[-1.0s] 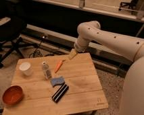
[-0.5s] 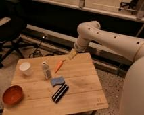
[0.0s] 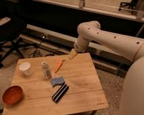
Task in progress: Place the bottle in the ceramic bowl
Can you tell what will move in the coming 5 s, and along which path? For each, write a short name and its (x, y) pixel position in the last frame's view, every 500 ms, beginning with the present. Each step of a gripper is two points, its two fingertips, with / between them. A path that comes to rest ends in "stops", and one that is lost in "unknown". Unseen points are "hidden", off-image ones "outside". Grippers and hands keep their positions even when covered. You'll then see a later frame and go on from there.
clear plastic bottle: (47, 71) (47, 71) (47, 71) (47, 71) (47, 71) (47, 71) (47, 71) (47, 71) (47, 71) (46, 71) (42, 71)
robot's right gripper: (80, 52)/(69, 60) (80, 52)/(69, 60) (80, 52)/(68, 60) (68, 53)/(58, 63) (57, 53)/(48, 65) (49, 53)/(42, 66) (47, 55)/(42, 70) (46, 58)/(41, 72) (43, 62)/(40, 71) (42, 67)/(41, 68) (39, 66)/(39, 67)

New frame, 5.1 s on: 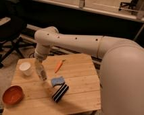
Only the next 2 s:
clear plastic bottle: (41, 71) (28, 76) (17, 81) (13, 86) (14, 89)
robot's right gripper: (37, 66)/(37, 67) (24, 70)/(24, 71) (11, 77)/(11, 78) (5, 81)/(5, 82) (5, 82)/(7, 90)

